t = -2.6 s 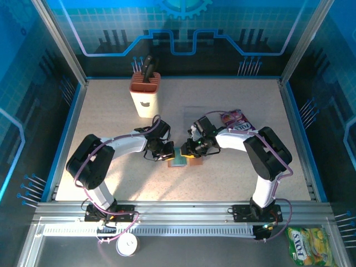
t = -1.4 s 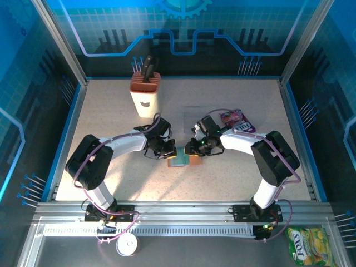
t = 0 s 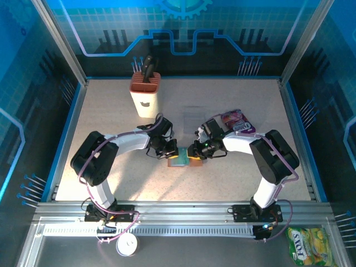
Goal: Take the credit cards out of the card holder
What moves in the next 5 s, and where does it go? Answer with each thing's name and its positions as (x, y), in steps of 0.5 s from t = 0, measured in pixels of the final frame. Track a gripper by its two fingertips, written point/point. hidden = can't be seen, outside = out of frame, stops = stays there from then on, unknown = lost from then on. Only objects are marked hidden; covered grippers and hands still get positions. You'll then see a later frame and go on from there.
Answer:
green credit card: (183, 156) (183, 156) (184, 155) (188, 151) (191, 142) (193, 136) (195, 130) (196, 124) (195, 120) stops
robot's left gripper: (177, 156)/(177, 156) (176, 157)/(176, 157) (176, 157)/(176, 157) (176, 157)/(176, 156) (175, 153)/(177, 153) (172, 148)/(174, 147) (167, 145)/(169, 144) (164, 147)/(167, 146) stops
robot's right gripper: (188, 156)/(191, 157) (187, 156)/(189, 157) (188, 156)/(188, 156) (193, 154)/(194, 154) (195, 142)/(195, 142) (199, 127)/(199, 127) (197, 119)/(197, 119) (198, 122)/(198, 122) (198, 124)/(198, 124) (196, 115)/(196, 115) (196, 117)/(196, 117)

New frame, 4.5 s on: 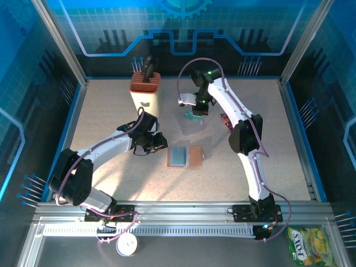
green credit card: (194, 116) (194, 118) (194, 122) (195, 128) stops
robot's right gripper: (196, 115)/(196, 115) (196, 117)/(196, 117) (198, 123)/(198, 122) (199, 126)/(199, 126) (198, 126)/(198, 124) (197, 129)/(198, 119) (197, 131)/(198, 120) (196, 120)/(197, 109) (196, 121)/(198, 110) (197, 122)/(198, 111) (190, 125)/(195, 114)

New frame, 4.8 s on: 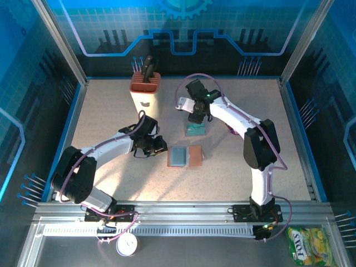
robot's left gripper: (164, 151)/(166, 150) (167, 152)/(169, 151) (167, 156)/(168, 155) (169, 157)/(169, 157) (168, 159)/(169, 159) (168, 159)/(169, 159) (168, 160)/(169, 159) (167, 160)/(168, 159) (169, 155)/(171, 154) (173, 154)/(175, 153) (176, 153)/(178, 152)
robot's right gripper: (194, 119)/(197, 107) (185, 137)/(191, 130) (181, 144)/(186, 144) (178, 149)/(184, 150) (177, 152)/(184, 154) (176, 155)/(182, 156) (177, 155)/(184, 157) (178, 156)/(185, 157) stops

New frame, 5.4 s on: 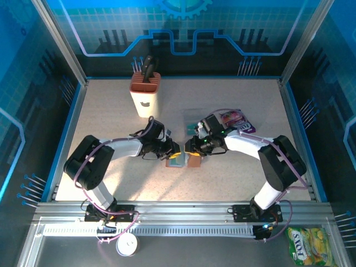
robot's left gripper: (179, 154)/(181, 153) (187, 155)/(189, 153) (191, 151)/(196, 148) (193, 148)/(198, 144) (181, 147)/(186, 143) (173, 151)/(177, 148) (175, 151)/(176, 150) (175, 155)/(175, 154) stops
robot's right gripper: (186, 151)/(191, 153) (193, 153)/(199, 155) (196, 152)/(202, 154) (195, 149)/(201, 152) (187, 148)/(193, 150) (181, 149)/(187, 151) (181, 149)/(185, 151) (181, 152)/(186, 153) (181, 154)/(185, 155) (182, 154)/(187, 156) (184, 154)/(189, 155)

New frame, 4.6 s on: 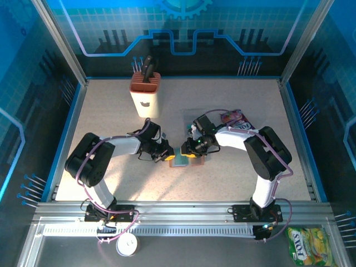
green credit card: (181, 156) (182, 156) (183, 156) (184, 156) (184, 156) (184, 156) (184, 156) (184, 156) (187, 155) (190, 154) (190, 146)
robot's right gripper: (182, 154)/(187, 155) (184, 153)/(189, 154) (185, 153)/(190, 155) (185, 153)/(190, 154) (184, 154)/(189, 156) (185, 154)/(189, 155) (186, 155)/(190, 156) (186, 155)/(188, 156) (188, 155)/(189, 155) (194, 154)/(194, 155) (194, 144)/(194, 144)

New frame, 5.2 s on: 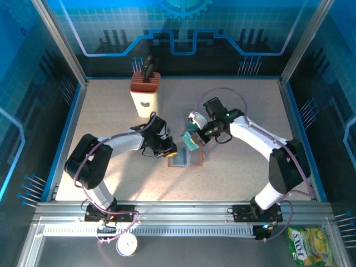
green credit card: (190, 141) (196, 135) (198, 123) (197, 124) (197, 128) (196, 128) (196, 128) (196, 129) hidden hidden hidden
robot's left gripper: (175, 154)/(176, 153) (171, 150)/(173, 149) (169, 149)/(170, 149) (167, 151)/(168, 150) (165, 152)/(167, 151) (165, 152)/(167, 151) (166, 153)/(168, 152) (167, 154)/(168, 153) (168, 154)/(169, 153) (167, 158)/(168, 157) (167, 158)/(168, 157)
robot's right gripper: (193, 140)/(193, 140) (198, 135)/(198, 134) (200, 121)/(200, 120) (198, 122)/(198, 121) (198, 125)/(198, 125) (198, 127)/(198, 124) (195, 126)/(196, 124) (188, 126)/(190, 125) (181, 139)/(182, 139) (176, 149)/(178, 149) (177, 151)/(179, 152)

